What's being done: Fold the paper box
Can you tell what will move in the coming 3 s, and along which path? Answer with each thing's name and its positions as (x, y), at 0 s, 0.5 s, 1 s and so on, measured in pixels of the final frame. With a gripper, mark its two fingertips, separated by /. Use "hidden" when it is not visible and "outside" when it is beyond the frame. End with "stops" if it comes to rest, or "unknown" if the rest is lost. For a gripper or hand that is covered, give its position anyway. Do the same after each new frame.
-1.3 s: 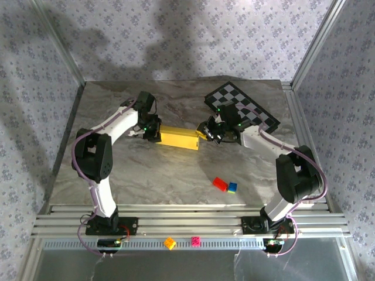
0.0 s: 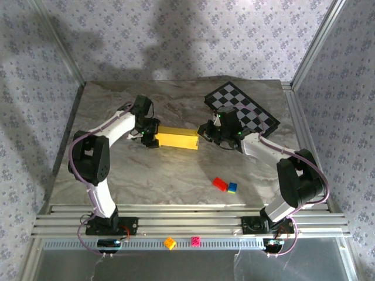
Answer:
yellow paper box: (176, 138) (173, 141) (172, 147) (175, 154) stops
robot's left gripper: (159, 145)/(160, 132) (144, 138)/(146, 121) (139, 139)/(144, 125) (132, 147)/(139, 134) (89, 151)/(110, 139) (96, 154)/(116, 147) (103, 141)/(122, 137)
robot's right gripper: (198, 133)/(198, 133) (197, 133)/(197, 133) (195, 147)/(198, 148) (210, 142)/(228, 144) (255, 149)/(277, 155) (249, 139)/(270, 140) (250, 134)/(270, 135)

